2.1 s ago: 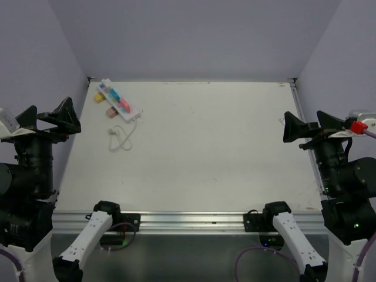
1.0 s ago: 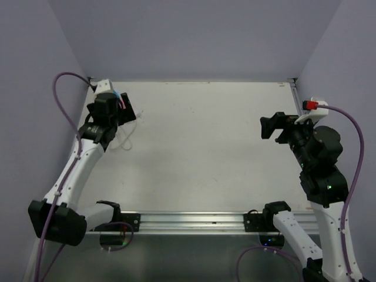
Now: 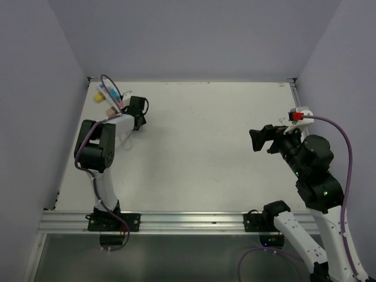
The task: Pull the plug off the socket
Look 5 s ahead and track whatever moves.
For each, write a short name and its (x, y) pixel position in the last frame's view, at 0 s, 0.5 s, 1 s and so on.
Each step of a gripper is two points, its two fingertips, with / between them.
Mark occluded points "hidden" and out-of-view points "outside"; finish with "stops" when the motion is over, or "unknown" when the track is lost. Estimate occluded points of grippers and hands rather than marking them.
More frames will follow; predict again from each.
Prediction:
white power strip: (118, 103) (119, 104) (159, 109) (208, 126) (209, 133) stops
white plug: (107, 84) (106, 85) (146, 94) (210, 108) (217, 113) stops
blue plug: (115, 95) (115, 96) (156, 104) (207, 121) (208, 126) stops
pink plug: (125, 105) (126, 105) (167, 113) hidden (199, 139) (199, 139) hidden hidden hidden hidden hidden
yellow plug: (99, 98) (100, 100) (139, 106) (198, 112) (205, 113) stops
brown plug: (112, 112) (113, 113) (153, 121) (192, 132) stops
robot's left gripper: (131, 124)/(138, 121) (140, 121)/(140, 121) (180, 133)/(180, 133) (198, 158)/(200, 159) (174, 154)/(190, 161) (179, 151)/(195, 162) (189, 145)/(205, 154) (189, 144)/(205, 152) (190, 145)/(204, 153) stops
robot's right gripper: (251, 129)/(273, 126) (250, 130)/(272, 126) (253, 130)/(276, 125) (257, 131)/(281, 126) (256, 131)/(280, 126) (256, 131)/(279, 126) (255, 130)/(278, 125) (255, 131)/(278, 126) (255, 128)/(278, 127) (236, 122)/(256, 127) (220, 106)/(239, 113)

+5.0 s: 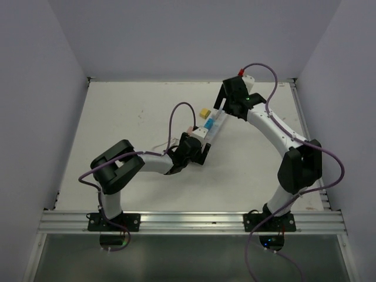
white power strip: (209, 133) (211, 135) (214, 133) (217, 130) (219, 129) (223, 127) stops
white plug: (217, 113) (217, 116) hidden hidden hidden hidden hidden hidden hidden (226, 101) (239, 115)
blue plug: (209, 125) (211, 127) (214, 125) (217, 123) (219, 121) (223, 119) stops
yellow plug: (205, 113) (208, 116) (209, 115) (211, 113) (213, 111) (216, 109) stops
brown plug: (192, 132) (194, 133) (197, 132) (199, 131) (202, 130) (206, 128) stops
robot's left gripper: (190, 146)/(205, 154) (192, 150)/(207, 156) (196, 149)/(211, 155) (199, 147)/(214, 154) (201, 147)/(216, 153) (206, 145)/(221, 151) (207, 145)/(222, 151) (207, 145)/(222, 152) (207, 146)/(222, 152) (208, 146)/(223, 152) (205, 145)/(220, 151)
robot's right gripper: (220, 106)/(239, 113) (214, 110)/(230, 116) (217, 113)/(228, 117) (223, 110)/(229, 113) (224, 111)/(226, 112) (228, 107)/(230, 108) (228, 109)/(230, 110) (229, 109)/(231, 110) (229, 109)/(231, 110) (226, 99)/(229, 100) (240, 113)/(243, 114)

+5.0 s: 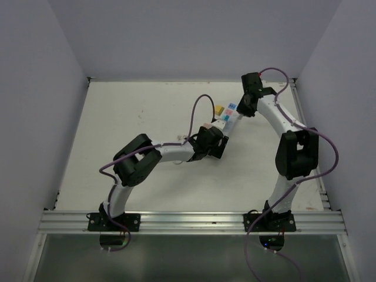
white power strip: (224, 127) (216, 124) (211, 123) stops
white plug: (240, 116) (249, 116) (245, 116) (244, 118) stops
blue plug: (224, 120) (217, 118) (212, 118) (212, 118) (212, 118) (212, 118) (212, 118) (212, 118) (212, 118) hidden hidden
yellow plug: (219, 110) (211, 108) (206, 107) stops
brown plug: (207, 127) (199, 126) (194, 125) stops
robot's left gripper: (205, 144)/(219, 151) (194, 142)/(209, 149) stops
robot's right gripper: (241, 113)/(244, 114) (252, 115)/(254, 117) (244, 113)/(245, 115) (242, 111)/(253, 122) (249, 112)/(262, 124) (222, 106)/(236, 117) (210, 112)/(223, 120) (207, 114)/(216, 119) (207, 113)/(213, 117) (211, 118)/(213, 119) (211, 116)/(213, 118)

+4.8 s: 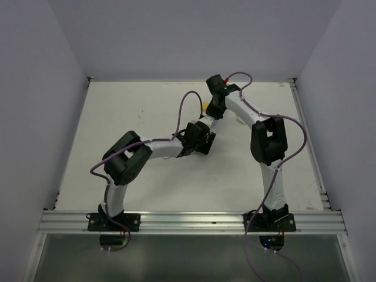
white power strip: (211, 123) (214, 120) (216, 121) (218, 121) (220, 121) (221, 123) (222, 123) (221, 123) (220, 124) (217, 124) (215, 125)
blue plug: hidden hidden hidden hidden (213, 110) (211, 113) (233, 110) (245, 126) (247, 131) (249, 135) (248, 137)
yellow plug: (206, 106) (209, 103) (210, 104) (212, 104) (214, 105) hidden (217, 106) (217, 106) (217, 107) (214, 107) (212, 108)
brown plug: (194, 125) (197, 122) (198, 122) (199, 122) (201, 122) (203, 123) (203, 123) (203, 123) hidden hidden hidden
robot's left gripper: (193, 142)/(207, 149) (195, 141)/(209, 148) (197, 141)/(212, 148) (198, 141)/(212, 148) (199, 141)/(213, 148) (201, 141)/(215, 149) (201, 141)/(215, 148) (201, 141)/(214, 149) (199, 141)/(213, 149) (196, 141)/(210, 149) (194, 141)/(208, 150)
robot's right gripper: (210, 117)/(212, 118) (212, 114)/(215, 116) (215, 115)/(217, 116) (215, 115)/(217, 116) (217, 113)/(219, 114) (207, 110)/(210, 112) (234, 102)/(236, 104) (246, 124)/(248, 126) (248, 128)/(250, 130) (250, 132)/(252, 134) (246, 131)/(254, 140)

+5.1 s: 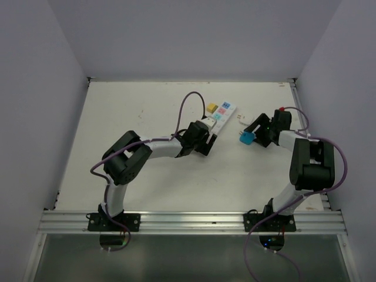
white power strip: (214, 125) (212, 125) (208, 128) (205, 130) (204, 132) (204, 132) (203, 132) (202, 131) stops
yellow plug: (212, 108) (209, 109) (205, 111) (203, 112) (203, 112) (203, 112) (203, 112) (203, 112) (201, 111) stops
robot's left gripper: (194, 142)/(207, 150) (191, 143)/(205, 150) (187, 145)/(201, 153) (183, 148)/(198, 157) (177, 150)/(194, 159) (179, 139)/(194, 147) (188, 136)/(198, 142) (194, 135)/(202, 140) (195, 138)/(197, 139) (192, 134)/(195, 135) (190, 120)/(193, 121)
robot's right gripper: (245, 130)/(254, 140) (250, 130)/(263, 141) (228, 126)/(243, 133) (215, 119)/(230, 124) (207, 122)/(221, 127) (208, 125)/(219, 128) (208, 124)/(218, 128) (207, 124)/(218, 128) (208, 123)/(216, 126) stops

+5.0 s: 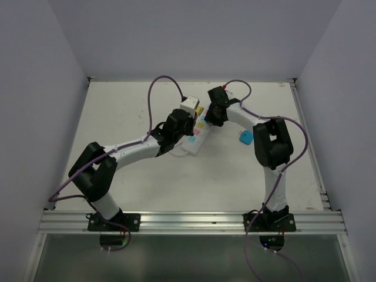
white power strip: (200, 130) (199, 134) (200, 135) (200, 136) (200, 136) (200, 136) (200, 136) (201, 136) (202, 136) (198, 137) (192, 140)
pink plug: hidden (156, 108) (136, 117) (135, 125) stops
yellow plug: (199, 111) (199, 113) (201, 115) (201, 116) (201, 116) hidden (201, 116) (201, 116) (200, 116) (190, 120) (176, 126)
brown plug: hidden (185, 132) (185, 133) (185, 133) (185, 133) hidden hidden hidden hidden hidden (180, 149)
robot's left gripper: (191, 121)/(194, 122) (159, 111)/(162, 111) (132, 120)/(135, 118) (132, 125)/(138, 120) (126, 130)/(136, 119) (110, 129)/(125, 117) (102, 131)/(119, 122) (102, 131)/(120, 122) (102, 132)/(120, 122) (111, 131)/(128, 123) (149, 138)/(162, 134)
robot's right gripper: (208, 124)/(214, 126) (207, 124)/(218, 128) (210, 136)/(226, 139) (212, 142)/(228, 145) (208, 145)/(224, 147) (193, 144)/(212, 146) (182, 150)/(201, 153) (179, 146)/(197, 152) (182, 151)/(198, 158) (192, 156)/(208, 158) (190, 164)/(206, 160)

